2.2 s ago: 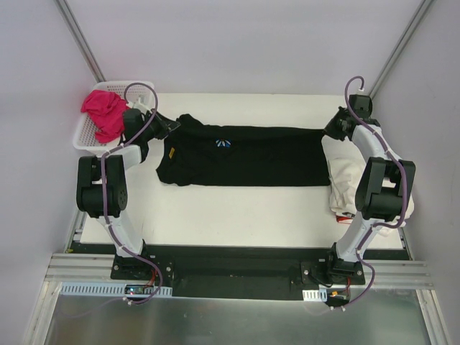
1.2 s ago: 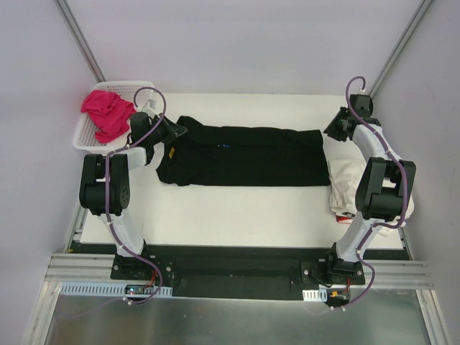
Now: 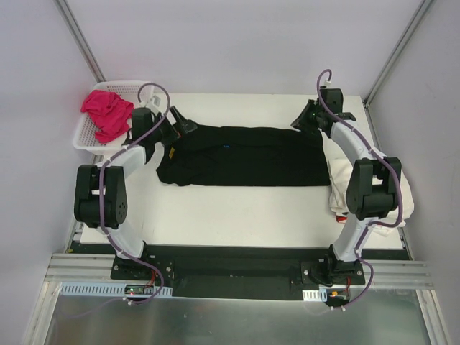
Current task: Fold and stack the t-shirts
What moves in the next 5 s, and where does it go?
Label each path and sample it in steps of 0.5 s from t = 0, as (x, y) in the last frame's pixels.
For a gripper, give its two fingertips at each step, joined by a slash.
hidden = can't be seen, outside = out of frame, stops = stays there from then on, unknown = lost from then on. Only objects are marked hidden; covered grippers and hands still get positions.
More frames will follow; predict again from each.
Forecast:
robot's left gripper: (180, 134)/(195, 125) (172, 97)/(190, 91) (187, 129)/(202, 120) (195, 120)/(208, 112) (202, 123)/(213, 119) (206, 132)/(217, 127) (205, 127)/(216, 123) (205, 126)/(216, 122) (210, 133)/(221, 129) (217, 132)/(217, 132) (215, 140)/(215, 140)
robot's right gripper: (292, 125)/(294, 126) (267, 110)/(268, 110) (240, 125)/(241, 126) (221, 131)/(223, 133) (249, 133)/(251, 134) (259, 120)/(260, 121) (263, 118)/(264, 119) (265, 120)/(266, 121) (269, 117)/(270, 119) stops

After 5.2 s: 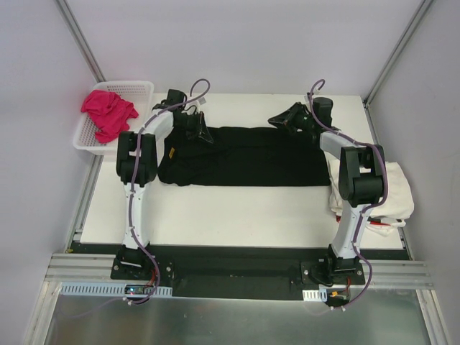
black t-shirt: (242, 156) (242, 156) (242, 157) (242, 157) (242, 157) (242, 156) (242, 156) (242, 156) (242, 156) (235, 153) (224, 146)
robot's left gripper: (214, 140)/(214, 140) (220, 155)/(220, 155) (217, 168)/(230, 167) (201, 148)/(220, 147) (176, 160)/(198, 152) (170, 140)/(190, 131) (165, 135)/(183, 126) (171, 135)/(180, 131) (176, 135)/(176, 134) (170, 125)/(170, 125) (165, 112)/(165, 112)
robot's right gripper: (269, 120)/(270, 121) (270, 124)/(270, 125) (270, 125)/(270, 126) (269, 123)/(270, 124) (267, 124)/(268, 125) (271, 123)/(271, 124) (274, 123)/(274, 124) (278, 122)/(279, 123) (281, 121)/(281, 122) stops

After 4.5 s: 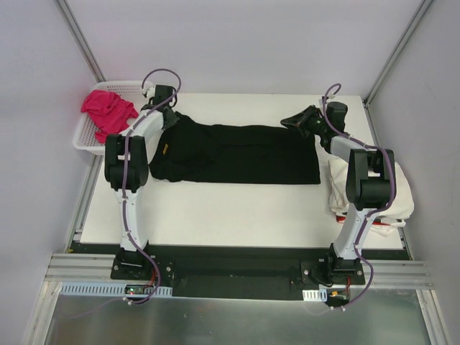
black t-shirt: (234, 152) (223, 146) (221, 145) (221, 145) (221, 145) (221, 145) (221, 147) (208, 161) (207, 170) (206, 179) (206, 186)
robot's left gripper: (169, 124)/(169, 124) (165, 112)/(165, 112) (163, 105)/(179, 99) (166, 100)/(183, 95) (167, 98)/(184, 93) (168, 97)/(184, 93) (167, 97)/(183, 93) (165, 97)/(182, 92) (164, 98)/(180, 93) (165, 102)/(181, 96) (167, 109)/(183, 103)
robot's right gripper: (282, 121)/(282, 122) (282, 122)/(283, 124) (304, 132)/(307, 138) (300, 170)/(309, 178) (298, 177)/(307, 186) (294, 170)/(300, 176) (295, 178)/(295, 178) (253, 214)/(253, 214) (209, 236)/(214, 234) (224, 186)/(236, 185) (229, 141)/(239, 144)

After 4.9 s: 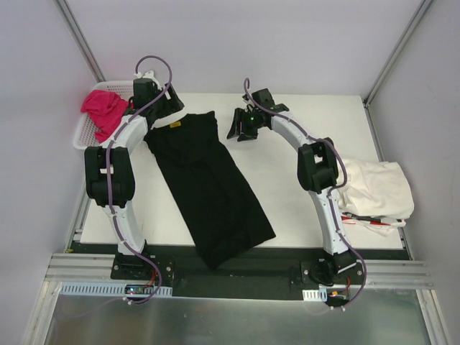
black t-shirt: (206, 186) (206, 186) (206, 187) (213, 181) (242, 166) stops
robot's left gripper: (167, 110)/(183, 104) (166, 106)/(182, 100) (166, 106)/(182, 101) (164, 107)/(180, 101) (164, 107)/(180, 102) (167, 109)/(182, 103) (185, 115)/(198, 113) (214, 191)/(228, 193) (194, 193)/(211, 194) (182, 215)/(201, 212) (186, 225)/(205, 220)
robot's right gripper: (228, 138)/(238, 140) (223, 143)/(231, 146) (210, 152)/(212, 153) (220, 145)/(220, 145) (267, 136)/(267, 136) (262, 136)/(262, 136) (270, 137)/(277, 143) (275, 184)/(285, 187) (285, 203)/(296, 206) (288, 216)/(299, 219) (280, 223)/(291, 226)

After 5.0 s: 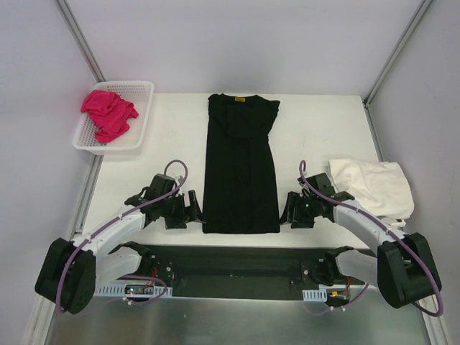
black t-shirt: (241, 165) (241, 165) (241, 165) (241, 165) (241, 165) (241, 165) (241, 165) (242, 158) (242, 149) (242, 139) (241, 135)
robot's left gripper: (187, 225)/(205, 220) (199, 220)/(214, 215) (203, 221)/(217, 216) (206, 221)/(216, 218) (209, 222)/(213, 221) (211, 222)/(211, 222) (211, 221)/(212, 221) (216, 202)/(216, 202) (218, 188)/(218, 188) (214, 167)/(214, 167) (212, 152)/(212, 152)
robot's right gripper: (279, 223)/(291, 226) (273, 220)/(284, 223) (265, 218)/(275, 221) (261, 216)/(270, 220) (262, 217)/(267, 220) (265, 220)/(265, 220) (265, 220)/(265, 220) (270, 212)/(270, 212) (269, 189)/(269, 189) (271, 168)/(271, 168) (270, 152)/(270, 152)

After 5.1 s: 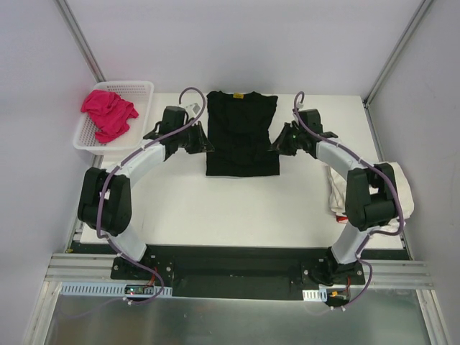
robot's left gripper: (213, 149)/(214, 149) (218, 148)/(219, 148) (214, 149)/(215, 149) (208, 132)/(220, 128) (195, 120)/(208, 116) (222, 141)/(232, 142) (227, 143)/(236, 143) (227, 143)/(236, 143) (231, 143)/(238, 144) (235, 151)/(241, 151) (235, 149)/(241, 147)
robot's right gripper: (269, 150)/(269, 150) (268, 144)/(268, 144) (265, 139)/(269, 142) (272, 131)/(277, 135) (292, 129)/(293, 129) (250, 149)/(250, 149) (244, 149)/(244, 149) (248, 127)/(248, 127) (264, 132)/(264, 132) (257, 142)/(257, 142) (256, 143)/(256, 143)

